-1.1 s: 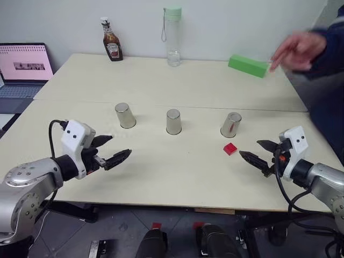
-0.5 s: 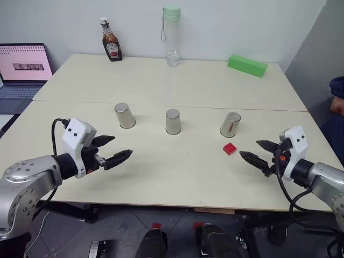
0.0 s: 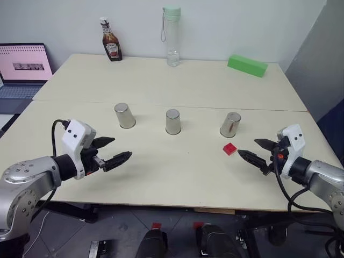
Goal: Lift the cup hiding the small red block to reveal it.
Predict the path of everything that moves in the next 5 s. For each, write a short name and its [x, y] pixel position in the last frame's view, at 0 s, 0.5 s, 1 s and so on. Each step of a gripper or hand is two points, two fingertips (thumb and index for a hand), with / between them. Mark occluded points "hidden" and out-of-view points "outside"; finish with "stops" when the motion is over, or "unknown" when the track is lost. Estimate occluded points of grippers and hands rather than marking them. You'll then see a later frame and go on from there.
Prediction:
metal cup: [231, 125] [231, 125] [230, 124] [230, 123] [233, 137] [233, 139] [228, 123] [187, 123] [179, 120] stops
metal cup: [173, 122] [173, 122] [173, 122] [173, 122] [173, 122] [173, 122] [183, 122] [231, 119] hidden [236, 125] [236, 125]
left gripper: [115, 139]/[132, 153] [114, 138]/[132, 152] [114, 138]/[131, 152] [115, 138]/[132, 152] [114, 137]/[131, 151] [113, 135]/[131, 150] [113, 134]/[130, 148] [113, 131]/[131, 145] [117, 131]/[134, 146] [128, 124]/[145, 138] [164, 116]/[180, 127]
right gripper: [254, 140]/[237, 150] [255, 139]/[238, 149] [255, 139]/[238, 149] [255, 138]/[238, 147] [255, 137]/[238, 146] [254, 135]/[237, 145] [255, 135]/[237, 144] [255, 135]/[237, 145] [253, 136]/[236, 145] [246, 136]/[229, 146] [228, 133]/[213, 148]
hand on the left: outside outside outside [236, 111]/[226, 114] [235, 124]/[228, 131] [234, 129]/[225, 136] [234, 121]/[222, 128] [192, 123]/[180, 129] [192, 116]/[178, 121] [225, 92]/[207, 98] outside
hand on the right: outside outside outside [269, 97]/[262, 99] [263, 98]/[255, 102] [237, 107]/[228, 111] [192, 127]/[175, 127] [240, 118]/[221, 118] outside [256, 129]/[239, 127] [302, 108]/[300, 104]

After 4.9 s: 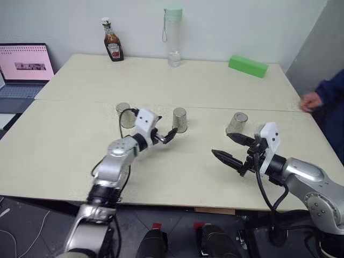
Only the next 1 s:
left gripper: [162, 117]/[177, 128] [173, 113]/[191, 120] [173, 113]/[189, 118]
right gripper: [226, 134]/[211, 150] [236, 130]/[218, 142] [240, 127]/[221, 139]

